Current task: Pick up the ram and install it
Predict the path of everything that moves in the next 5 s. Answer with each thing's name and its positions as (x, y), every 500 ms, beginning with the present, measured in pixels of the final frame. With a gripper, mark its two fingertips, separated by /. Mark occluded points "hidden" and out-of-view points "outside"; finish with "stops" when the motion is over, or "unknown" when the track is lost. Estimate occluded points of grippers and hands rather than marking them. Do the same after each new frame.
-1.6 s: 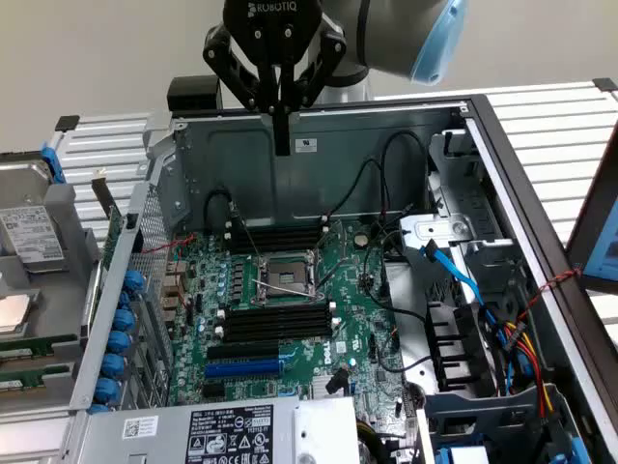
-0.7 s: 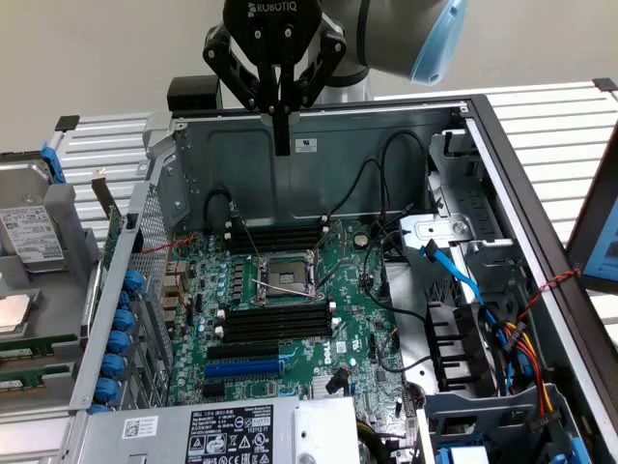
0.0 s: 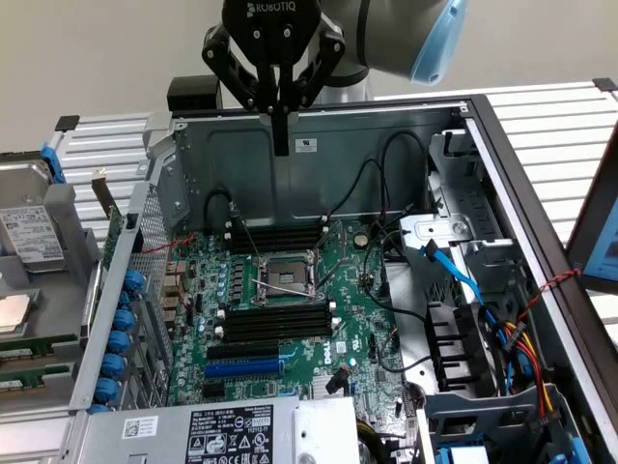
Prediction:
black two-finger gripper: (278, 155)/(286, 155) (261, 156)/(269, 156) (242, 159)/(251, 159) (221, 162)/(230, 162) (200, 165)/(209, 165) (178, 168)/(188, 168) (157, 172)/(166, 171) (136, 175)/(145, 174) (114, 178)/(123, 177) (96, 180)/(105, 179) (79, 182)/(88, 181)

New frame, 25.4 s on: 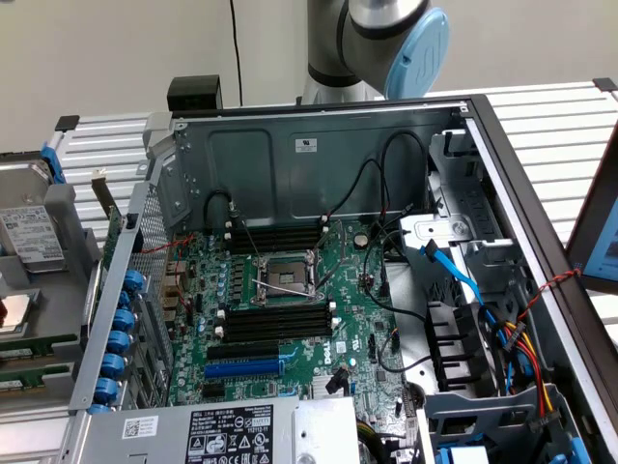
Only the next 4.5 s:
black two-finger gripper: (4, 312)/(0, 325) (9, 319)/(4, 331) (14, 325)/(9, 337) (16, 333)/(11, 346) (19, 341)/(14, 354) (22, 348)/(17, 362) (24, 351)/(20, 365) (27, 353)/(23, 367) (30, 355)/(26, 369) (33, 357)/(29, 370)

